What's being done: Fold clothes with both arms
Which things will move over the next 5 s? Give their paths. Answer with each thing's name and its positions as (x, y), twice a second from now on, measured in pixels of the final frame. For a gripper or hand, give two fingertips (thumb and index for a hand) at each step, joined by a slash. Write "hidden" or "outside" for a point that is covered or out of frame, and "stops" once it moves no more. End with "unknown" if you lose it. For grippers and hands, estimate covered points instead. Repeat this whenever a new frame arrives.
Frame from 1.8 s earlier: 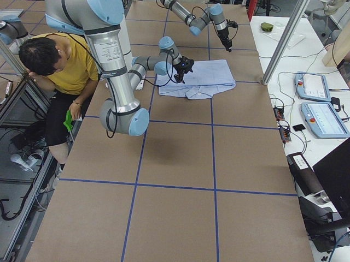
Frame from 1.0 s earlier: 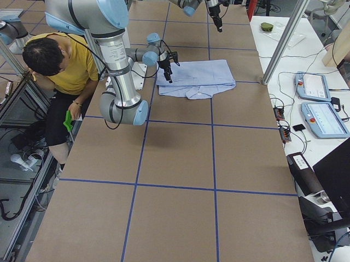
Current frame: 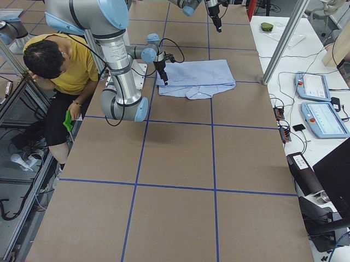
green-handled grabber tool: (69, 124) (68, 125) (67, 125) (66, 125) (66, 126) (65, 121) (64, 120) stops
hand on the left: (33, 76)/(30, 72) (33, 76)/(30, 73) (33, 76)/(29, 73) (31, 76)/(28, 73) (29, 75)/(26, 72) (28, 74)/(25, 71) (28, 74)/(25, 71) (28, 74)/(25, 71) (28, 74)/(25, 71) (61, 73)/(65, 76) (61, 83)/(65, 88)
hand on the right: (69, 111)/(72, 120) (68, 110)/(71, 120) (67, 111)/(70, 121) (68, 112)/(69, 122) (69, 114)/(68, 123) (70, 114)/(68, 120) (70, 114)/(67, 119) stops
robot's right gripper: (162, 79)/(166, 85) (164, 82)/(168, 88) (167, 90)/(171, 96) (168, 95)/(172, 101) (172, 89)/(174, 96) (184, 81)/(187, 88) (196, 87)/(199, 93) (204, 95)/(207, 102) (205, 86)/(206, 94) (191, 76)/(185, 86) (180, 80)/(171, 88)

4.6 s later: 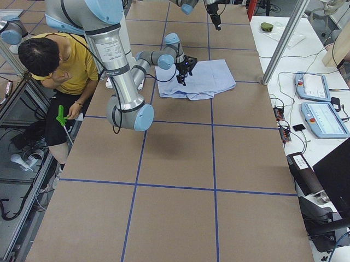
hand on the left: (66, 73)/(72, 76) (61, 85)/(64, 90) (56, 98)/(56, 103) (52, 109)/(51, 114) (55, 111)/(54, 117) (57, 113)/(57, 119) (59, 115)/(60, 121) stops
hand on the right: (69, 115)/(65, 119) (69, 115)/(65, 119) (69, 115)/(65, 119) (69, 115)/(65, 119) (69, 114)/(65, 119) (69, 114)/(65, 119) (68, 114)/(65, 119) (66, 112)/(65, 117) (65, 112)/(65, 117) (64, 111)/(65, 116) (62, 109)/(65, 116)
robot's right gripper: (189, 76)/(182, 86) (179, 81)/(169, 88) (172, 86)/(163, 93) (168, 89)/(159, 95) (167, 90)/(161, 95) (164, 94)/(164, 94) (164, 91)/(163, 92) (160, 90)/(160, 91) (163, 92)/(163, 92) (167, 92)/(163, 95) (167, 89)/(157, 96)

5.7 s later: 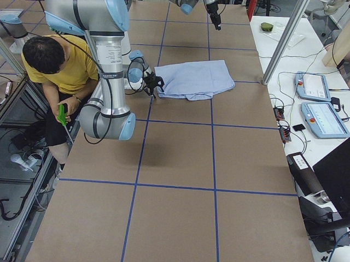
light blue shirt: (194, 80) (194, 80) (194, 80) (194, 80) (194, 80) (192, 81) (188, 82) stops
robot's left gripper: (217, 30)/(220, 31) (217, 30)/(220, 31) (217, 30)/(220, 31) (217, 30)/(219, 30) (217, 29)/(219, 30) (212, 32)/(214, 32) (185, 46)/(188, 46) (162, 58)/(164, 59) (156, 61)/(159, 62) (152, 64)/(155, 65) (150, 65)/(153, 67)
robot's right gripper: (163, 92)/(156, 98) (163, 92)/(156, 97) (163, 92)/(157, 97) (163, 92)/(157, 97) (161, 94)/(160, 94) (160, 93)/(159, 93) (151, 92)/(151, 92) (148, 91)/(148, 92) (152, 90)/(151, 90) stops

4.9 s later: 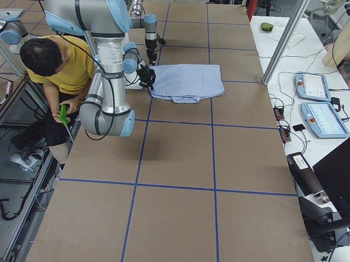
hand on the left: (60, 115)/(62, 121) (58, 105)/(60, 110) (56, 95)/(58, 99) (55, 91)/(57, 94) (55, 91)/(56, 95) (55, 92)/(56, 96) (56, 96)/(57, 100) (57, 100)/(58, 104) (57, 102)/(58, 107) (54, 99)/(54, 103) (51, 96)/(49, 100)
robot's left gripper: (151, 65)/(153, 67) (150, 66)/(152, 68) (150, 67)/(152, 68) (152, 66)/(152, 66) (157, 55)/(157, 55) (165, 48)/(165, 48) (160, 42)/(160, 42) (159, 41)/(159, 41) (173, 48)/(173, 48) (184, 51)/(184, 51) (195, 53)/(195, 53)
robot's right gripper: (153, 90)/(153, 90) (153, 90)/(153, 90) (153, 90)/(153, 90) (154, 89)/(153, 89) (156, 83)/(156, 83) (162, 76)/(162, 77) (154, 72)/(153, 72) (154, 69)/(154, 70) (174, 74)/(174, 75) (186, 79)/(186, 79) (193, 80)/(193, 81)

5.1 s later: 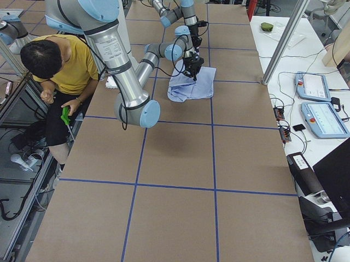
hand on the left: (50, 96)/(48, 99) (57, 118)/(55, 122) (58, 120)/(56, 124) (58, 120)/(56, 124) (58, 120)/(55, 124) (60, 118)/(58, 123) (63, 115)/(62, 121) (65, 114)/(64, 120) outside outside outside
hand on the right: (62, 106)/(69, 115) (61, 106)/(68, 115) (61, 106)/(68, 116) (60, 107)/(67, 116) (60, 107)/(67, 116) (61, 108)/(68, 118) (62, 108)/(69, 120) (63, 109)/(70, 121) outside (69, 109)/(72, 118) (69, 109)/(72, 118)
robot's left gripper: (198, 53)/(198, 53) (206, 58)/(206, 58) (212, 63)/(212, 63) (217, 62)/(219, 62) (223, 55)/(227, 54) (221, 50)/(221, 50) (214, 36)/(214, 36) (210, 18)/(210, 19) (206, 6)/(204, 10) outside/(201, 4) outside/(199, 3)
robot's right gripper: (196, 81)/(196, 81) (203, 86)/(203, 86) (207, 89)/(206, 90) (214, 88)/(208, 92) (218, 85)/(209, 93) (219, 90)/(211, 98) (219, 101)/(214, 112) (221, 120)/(219, 133) (214, 146)/(215, 162) (207, 159)/(208, 177) (204, 162)/(205, 180)

